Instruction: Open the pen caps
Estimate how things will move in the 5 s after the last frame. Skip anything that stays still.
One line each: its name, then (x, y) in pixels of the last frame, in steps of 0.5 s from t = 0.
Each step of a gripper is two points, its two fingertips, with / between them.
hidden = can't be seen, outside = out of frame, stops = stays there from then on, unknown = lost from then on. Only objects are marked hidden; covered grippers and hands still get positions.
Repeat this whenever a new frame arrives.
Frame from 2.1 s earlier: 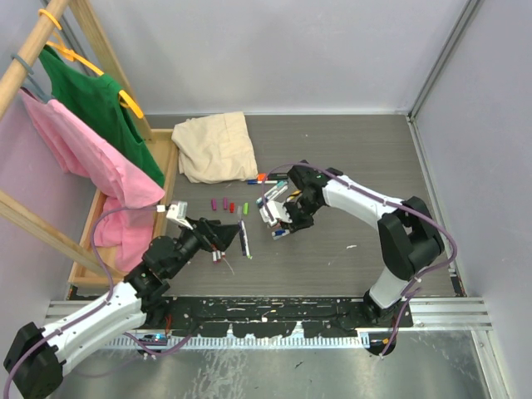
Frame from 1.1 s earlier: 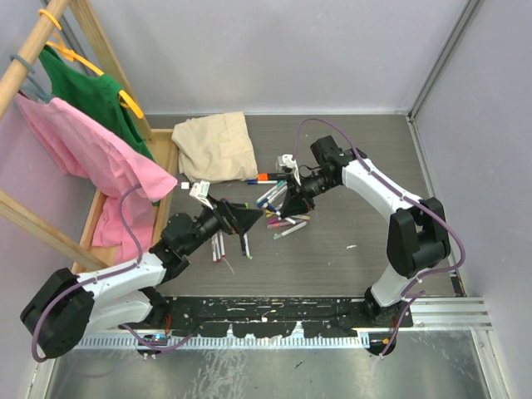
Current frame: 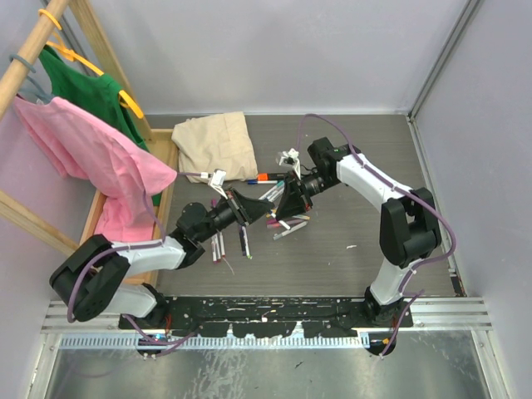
white pen with blue tip: (281, 219) (280, 220) (279, 220) (275, 216) (276, 216) (281, 211) (285, 205) stops
blue pen cap: hidden hidden hidden (266, 204) hidden hidden hidden hidden hidden (252, 216) (253, 215)
robot's left gripper: (271, 202)/(272, 203) (270, 203)/(271, 203) (270, 203)/(271, 203) (266, 198)/(267, 199) (232, 151)/(233, 151) (240, 184)/(241, 184) (246, 211)/(248, 210) (250, 213)/(252, 212) (254, 210)/(256, 210) (250, 212)/(255, 212) (250, 210)/(256, 209)
robot's right gripper: (275, 218)/(274, 217) (276, 221)/(273, 215) (272, 223)/(270, 217) (267, 217)/(267, 215) (268, 219)/(267, 217) (274, 210)/(274, 208) (277, 202)/(277, 200) (279, 199)/(280, 198) stops

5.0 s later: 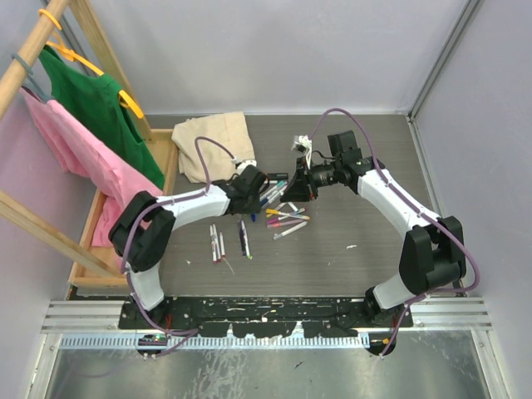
white pen with blue tip: (288, 203) (289, 203) (289, 208) (280, 240) (264, 244) (260, 241) stops
robot's left gripper: (249, 209)/(256, 208) (238, 209)/(249, 208) (221, 214)/(244, 217) (214, 221)/(236, 224) (206, 222)/(230, 224) (203, 224)/(227, 225) (203, 224)/(226, 225) (203, 223)/(226, 224) (207, 224)/(230, 226) (213, 226)/(236, 228) (214, 226)/(237, 229)
robot's right gripper: (281, 199)/(281, 197) (282, 200)/(282, 198) (281, 201)/(282, 199) (271, 240)/(272, 237) (259, 242)/(261, 240) (256, 238)/(259, 237) (254, 233)/(259, 232) (250, 235)/(257, 232) (261, 206)/(266, 201) (277, 211)/(275, 179) (290, 236)/(288, 232)

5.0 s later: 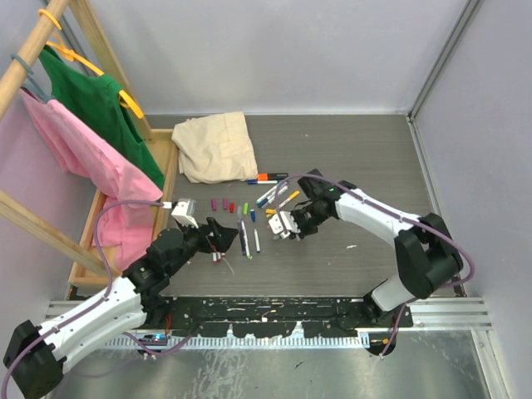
white pen with grey tip: (290, 230) hidden hidden hidden hidden hidden hidden (274, 183) (276, 183) (277, 185) (281, 188)
grey pen cap: (278, 236) hidden hidden hidden hidden (264, 186) (265, 187) (266, 188) (267, 189) (268, 190) (271, 192)
white pen with yellow cap: (288, 214) (288, 214) (288, 214) hidden hidden (270, 175) stops
white pen with magenta cap: hidden (286, 216) hidden hidden hidden hidden hidden (274, 179) stops
black highlighter with orange cap: (273, 176) (273, 176) (273, 176) (272, 174) (271, 169) hidden hidden hidden (269, 161) stops
white marker with blue cap: (272, 194) (272, 194) (272, 194) hidden hidden (261, 175) stops
robot's right gripper: (290, 238)/(288, 235) (289, 243)/(289, 243) (281, 223)/(281, 223) (279, 203)/(279, 203) (271, 192)/(271, 192) (276, 182)/(276, 181) (285, 186)/(283, 179) (278, 183)/(275, 173) (275, 183)/(274, 178) (278, 185)/(277, 182) (281, 189)/(279, 184)

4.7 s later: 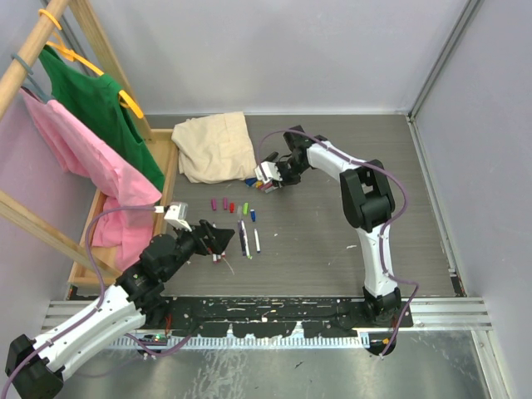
white pen with grey tip: (278, 186) (283, 190) (287, 192) (294, 198) (296, 198) (289, 196) (287, 205) (285, 209) (285, 211) (284, 213) (280, 213)
grey pen cap: (269, 190) (272, 193) (275, 195) (280, 199) (283, 193) (277, 185) (276, 192) (274, 194) hidden hidden hidden
robot's left gripper: (211, 228)/(233, 230) (212, 228)/(233, 230) (213, 228)/(234, 230) (220, 227)/(239, 231) (240, 221)/(256, 227) (255, 198)/(264, 204) (265, 191)/(271, 197) (273, 192)/(277, 196) (277, 193)/(278, 194) (277, 192)/(278, 192) (255, 155)/(257, 156)
robot's right gripper: (280, 187)/(278, 183) (284, 192)/(281, 186) (289, 194)/(288, 191) (292, 197)/(291, 194) (296, 194)/(297, 192) (287, 199)/(287, 196) (288, 206)/(287, 204) (283, 209)/(283, 208) (282, 211)/(281, 209) (278, 219)/(277, 213) (273, 218)/(272, 215)

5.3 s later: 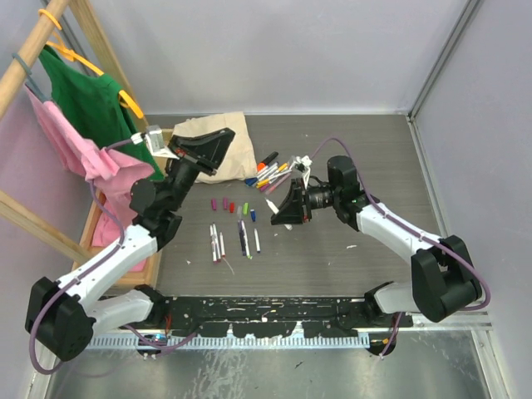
white pen with grey tip: (278, 214) (285, 206) (293, 199) (296, 198) (297, 198) (296, 200) (291, 206) (281, 217) (275, 225) (273, 227) (270, 229)
robot's left gripper: (230, 130)/(231, 131) (243, 173)/(245, 173) (256, 206)/(258, 205) (259, 210)/(261, 209) (262, 212)/(264, 212) (260, 212)/(266, 211) (257, 210)/(265, 209) (241, 214)/(250, 213) stops
robot's right gripper: (271, 221)/(271, 218) (275, 212)/(277, 210) (289, 201)/(292, 201) (290, 201)/(293, 201) (290, 201)/(293, 201) (289, 204)/(292, 204) (284, 211)/(287, 211) (273, 222)/(276, 222) (269, 232)/(272, 232) stops

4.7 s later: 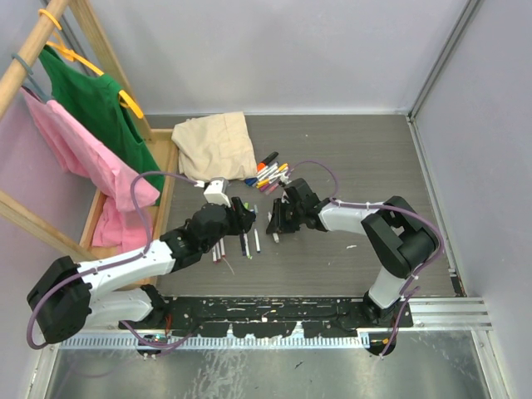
white pen with grey tip: (273, 227) (268, 231) (264, 233) stops
robot's left gripper: (241, 214)/(254, 214) (241, 214)/(253, 214) (241, 214)/(253, 214) (240, 214)/(253, 213) (238, 215)/(252, 216) (233, 217)/(257, 219) (227, 218)/(253, 220) (221, 219)/(246, 221) stops
robot's right gripper: (267, 232)/(271, 232) (266, 232)/(271, 232) (261, 237)/(266, 236) (261, 236)/(266, 235) (267, 215)/(272, 213) (277, 206)/(280, 192) (288, 206)/(280, 192) (280, 185)/(276, 179) (280, 184)/(277, 180) (282, 187)/(280, 185) (285, 192)/(283, 188)

